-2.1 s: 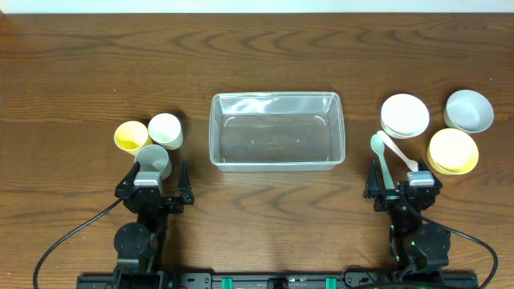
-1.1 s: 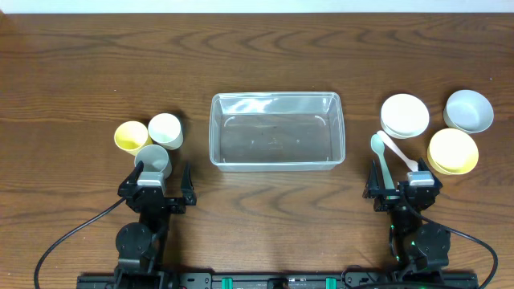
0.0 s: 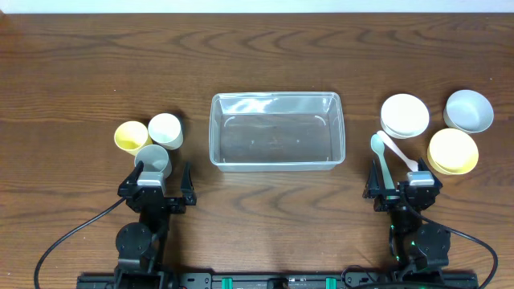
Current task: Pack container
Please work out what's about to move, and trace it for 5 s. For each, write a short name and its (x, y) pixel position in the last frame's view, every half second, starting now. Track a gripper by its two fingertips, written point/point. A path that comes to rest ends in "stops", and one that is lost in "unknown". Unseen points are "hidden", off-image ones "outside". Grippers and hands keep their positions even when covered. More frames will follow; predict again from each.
white cup: (166, 131) (166, 131) (166, 131) (166, 131) (166, 131) (166, 131) (166, 131) (168, 127) (174, 109) (179, 95) hidden
robot's left gripper: (142, 161)/(186, 163) (142, 161)/(186, 163) (142, 161)/(186, 163) (132, 155)/(177, 152) (137, 144)/(184, 140) (152, 117)/(193, 114) (163, 129)/(194, 127) (175, 129)/(183, 129) (179, 127)/(179, 127) (215, 88)/(216, 88) (251, 120)/(251, 121)
robot's right gripper: (374, 161)/(418, 160) (374, 161)/(418, 160) (369, 162)/(413, 160) (371, 148)/(414, 148) (366, 116)/(411, 116) (360, 125)/(402, 125) (359, 127)/(402, 127) (360, 130)/(402, 130) stops

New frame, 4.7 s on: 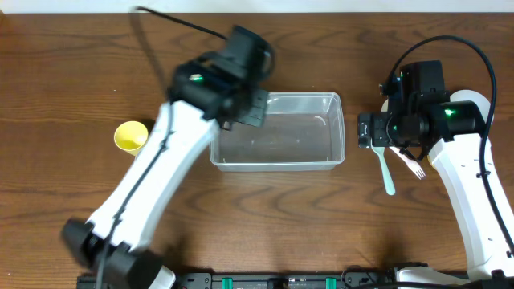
grey cup: hidden (153, 162) (153, 162) (153, 162) (153, 162) (153, 164) (150, 173) hidden hidden hidden (233, 149)
robot's left gripper: (249, 105)/(249, 105) (242, 120)/(243, 120) (229, 122)/(245, 127) (168, 104)/(197, 109) (151, 157)/(176, 154) (162, 169)/(171, 168) (166, 167)/(167, 167) (211, 122)/(212, 122) (241, 145)/(242, 146) (242, 153)/(243, 153) (222, 150)/(239, 155)

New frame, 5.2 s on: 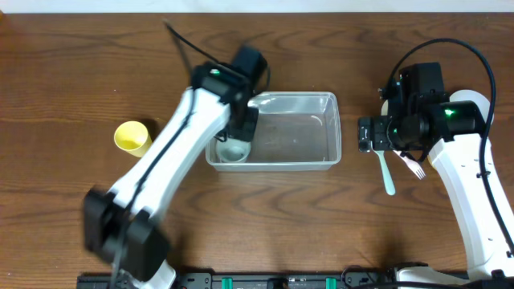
yellow cup: (133, 139) (133, 139) (133, 139) (133, 139) hidden hidden hidden hidden hidden (250, 115) (250, 115)
robot's left gripper: (223, 127)/(242, 132) (142, 105)/(171, 105) (119, 119)/(144, 114) (137, 141)/(159, 138) (149, 143)/(150, 143) (178, 94)/(179, 94) (266, 109)/(266, 110) (263, 121)/(264, 121) (259, 117)/(262, 120) (252, 110)/(267, 122) (145, 80)/(173, 81)
robot's right gripper: (360, 136)/(402, 136) (360, 135)/(402, 135) (360, 135)/(402, 135) (360, 135)/(402, 135) (360, 136)/(402, 135) (360, 135)/(402, 135) (360, 135)/(402, 135) (360, 135)/(402, 135) (360, 135)/(402, 135) (360, 135)/(402, 135) (369, 112)/(414, 112)

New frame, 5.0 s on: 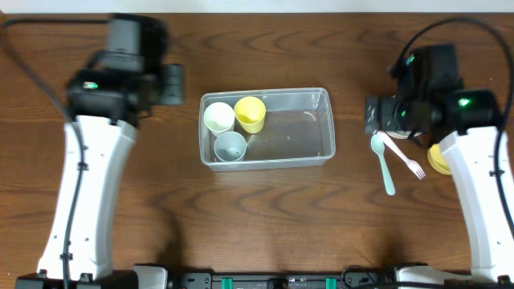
white bowl: (405, 116) (405, 116) (405, 116) (379, 108) (342, 97) (304, 97) (298, 124) stops
robot's left gripper: (145, 80)/(173, 81) (110, 105)/(134, 95) stops
robot's right gripper: (369, 112)/(414, 112) (379, 102)/(419, 104) (378, 122)/(390, 122) (382, 121)/(382, 121) (348, 64)/(348, 64) (281, 111)/(281, 110) (277, 121)/(283, 117) (288, 94)/(307, 85) (435, 77)/(473, 88) (423, 129)/(456, 145) (424, 147)/(432, 151)

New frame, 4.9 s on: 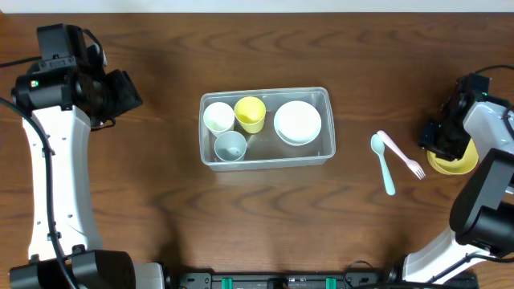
yellow bowl: (453, 152) (452, 159) (414, 105) (324, 102) (300, 112) (299, 120) stops
grey bowl: hidden hidden (468, 112) (468, 112) (468, 112) (468, 112) (468, 112) (468, 112) (467, 112) (465, 118) (406, 69)
robot's right gripper: (422, 146)/(435, 153) (429, 148)/(429, 148) (395, 98)/(395, 98) (285, 107)/(285, 107) (278, 121)/(288, 113) (287, 110)/(303, 101) (454, 52)/(489, 62) (441, 95)/(468, 106) (442, 109)/(447, 111) (444, 110)/(444, 110) (383, 58)/(383, 58)

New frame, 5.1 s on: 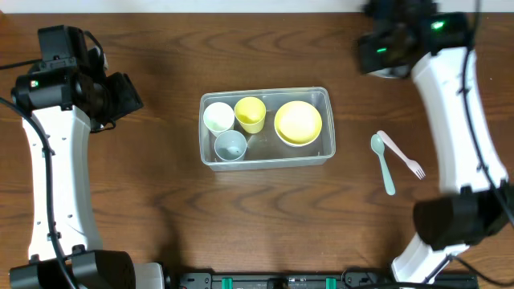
grey bowl: (392, 56) (304, 95) (302, 104) (300, 114) (299, 122) stops
robot's left gripper: (113, 109)/(137, 99) (114, 111)/(138, 101) (114, 111)/(138, 101) (114, 113)/(138, 103) (127, 114)/(152, 106) (131, 115)/(156, 108) (131, 115)/(156, 108) (131, 115)/(156, 108) stops
robot's right gripper: (355, 57)/(355, 57) (286, 107)/(286, 107) (276, 122)/(291, 112) (281, 106)/(302, 94) (387, 81)/(430, 82) (359, 147)/(395, 149) (354, 153)/(390, 156) (353, 142)/(388, 143) (355, 138)/(384, 138) (359, 141)/(380, 141) (359, 144)/(381, 144)

